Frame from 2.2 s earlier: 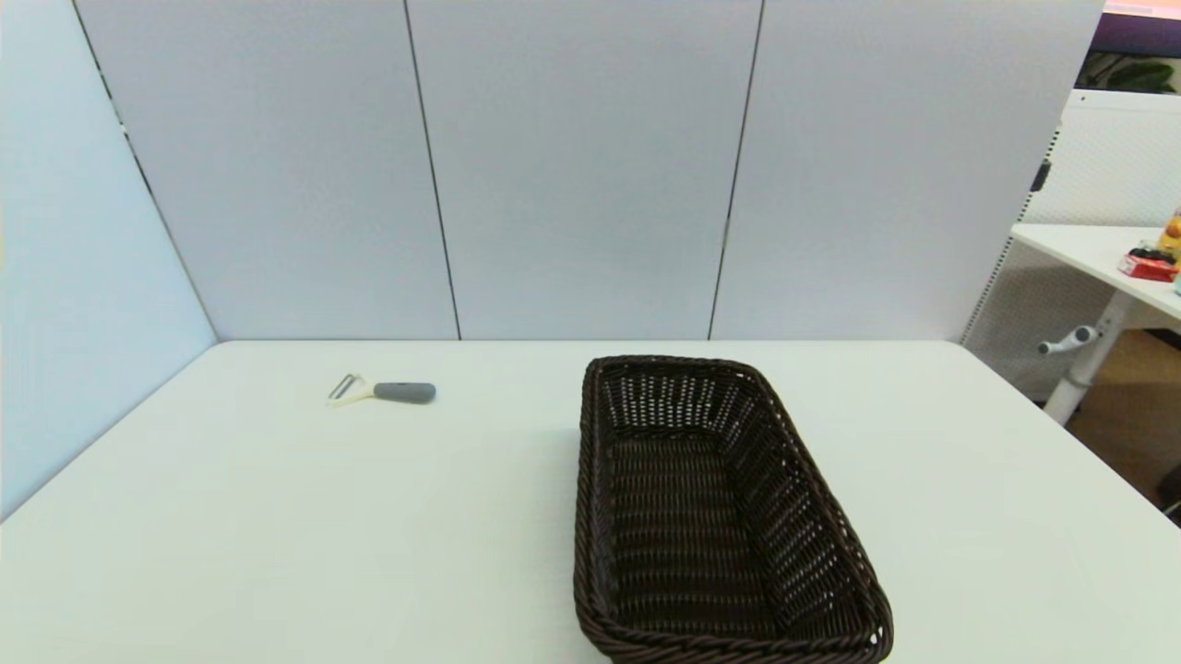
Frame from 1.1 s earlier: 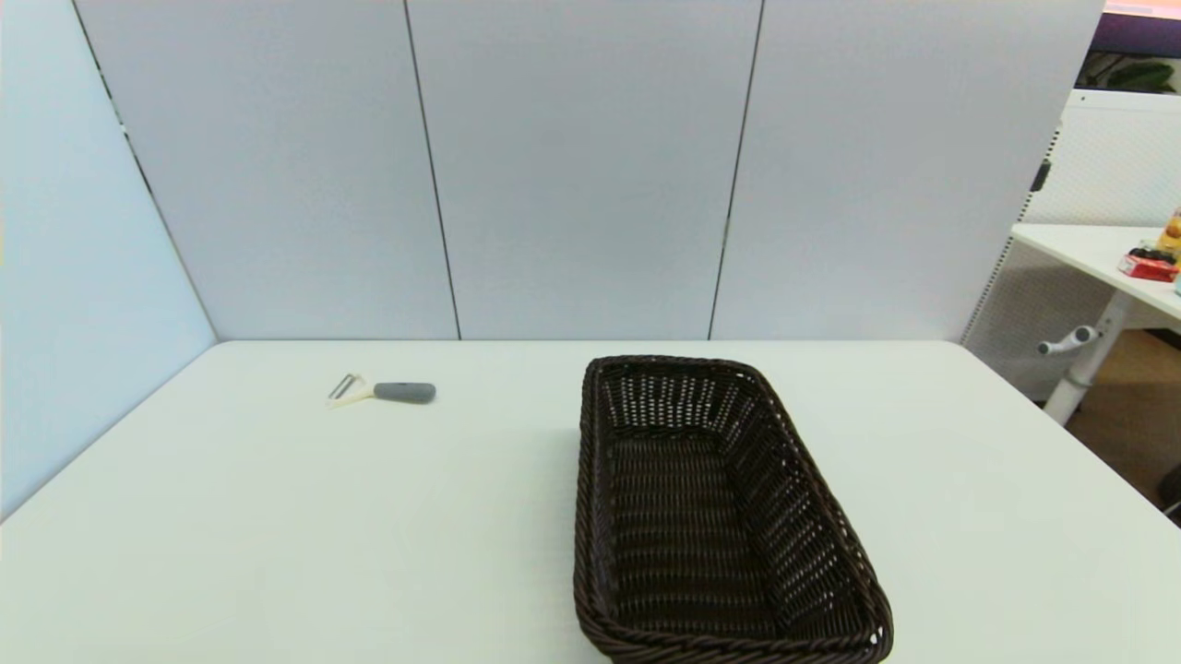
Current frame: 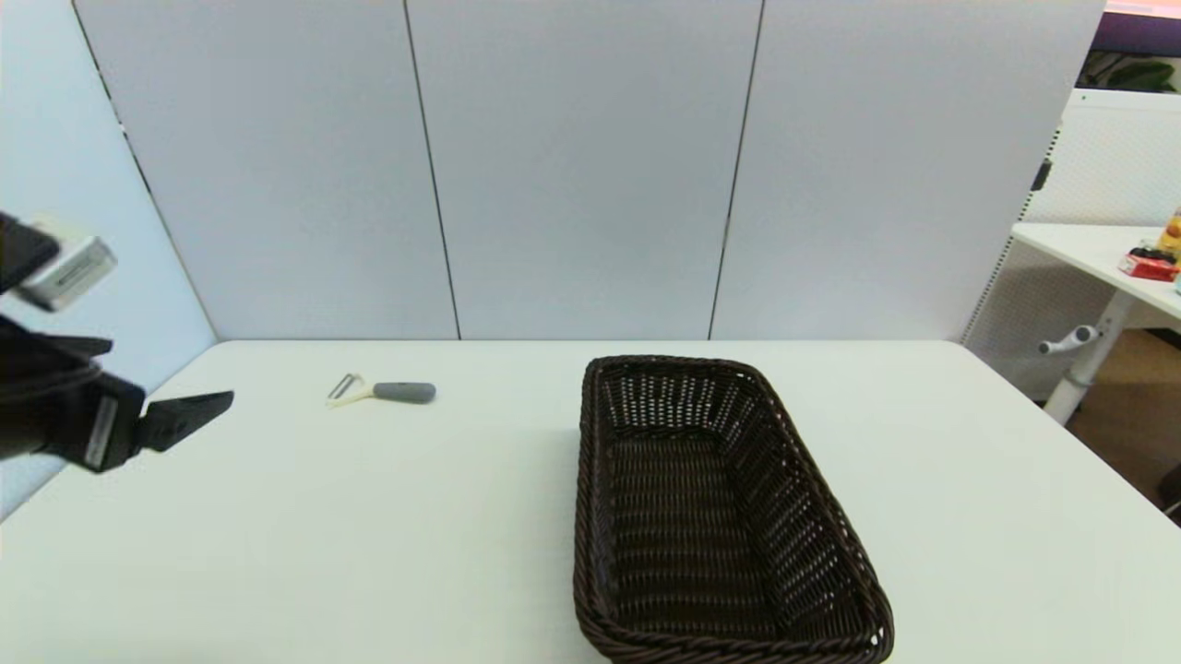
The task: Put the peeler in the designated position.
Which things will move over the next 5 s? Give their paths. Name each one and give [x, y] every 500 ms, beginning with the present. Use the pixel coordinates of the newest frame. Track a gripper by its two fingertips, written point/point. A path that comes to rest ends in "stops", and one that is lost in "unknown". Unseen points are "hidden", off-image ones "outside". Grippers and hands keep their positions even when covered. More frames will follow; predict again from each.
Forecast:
robot's left gripper: [124, 346]/[236, 397] [292, 334]/[346, 390] [352, 355]/[374, 408] [392, 340]/[406, 387] [403, 367]/[413, 410] [404, 377]/[415, 418] [405, 377]/[416, 418] [406, 378]/[417, 420] [405, 377]/[416, 419] [406, 358]/[419, 404] [406, 366]/[418, 411]

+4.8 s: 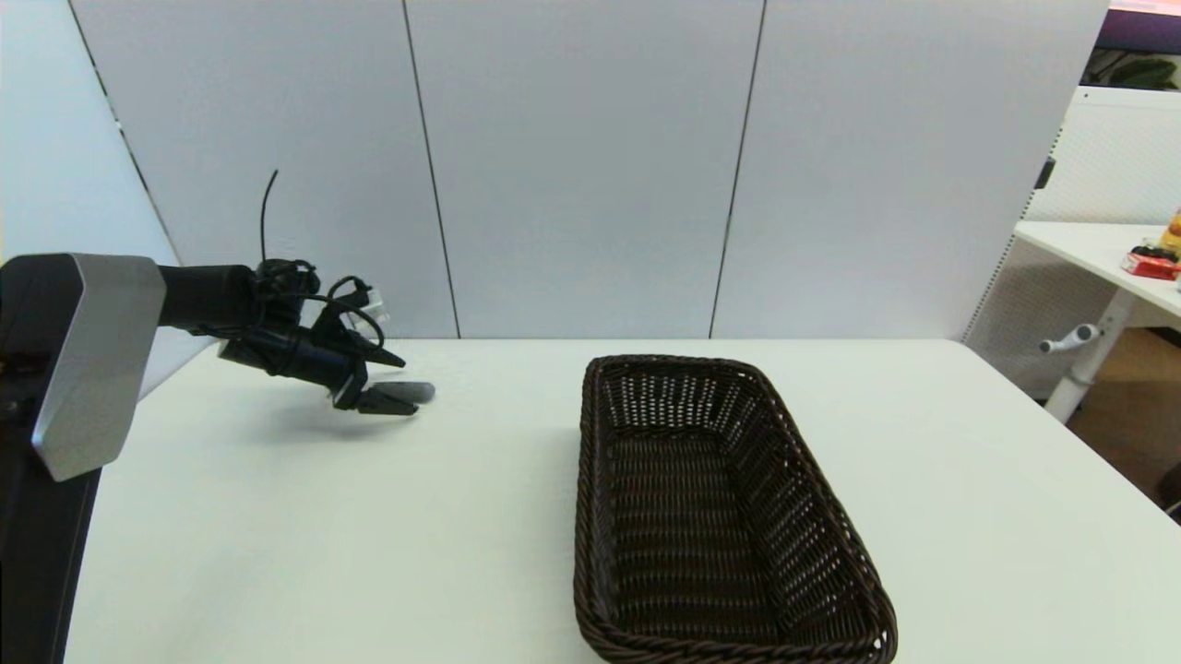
grey-handled peeler: [384, 391] [384, 391] [384, 391] [384, 391] [384, 391] [384, 392] [384, 393] [435, 353] [543, 307] [708, 319] [901, 368]
robot's left gripper: [406, 364]/[418, 409] [407, 368]/[419, 412] [408, 369]/[420, 413] [408, 371]/[420, 414] [408, 372]/[420, 414] [413, 387]/[416, 397] [412, 382]/[414, 389] [448, 344]/[450, 351] [569, 295]/[571, 307] [750, 298]/[751, 317] [959, 358]/[961, 382]

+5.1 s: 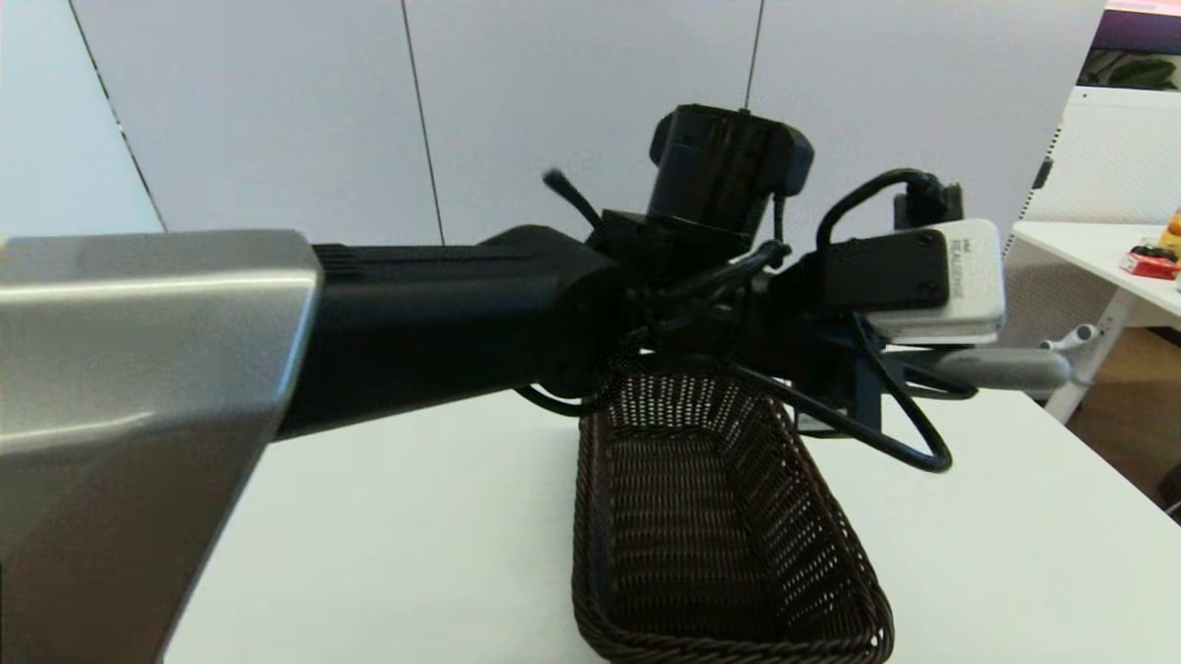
grey-handled peeler: [928, 374] [987, 420] [991, 472] [968, 489] [920, 519] [895, 534] [891, 529] stops
robot's left gripper: [979, 362]/[980, 387] [1053, 423]/[1054, 449] [1050, 475]/[1051, 499] [1011, 492]/[1013, 514] [987, 476]/[990, 513] [981, 426]/[990, 523] [833, 298]/[858, 411] [468, 313]/[504, 398] [248, 390]/[325, 453] [67, 455]/[190, 514] outside

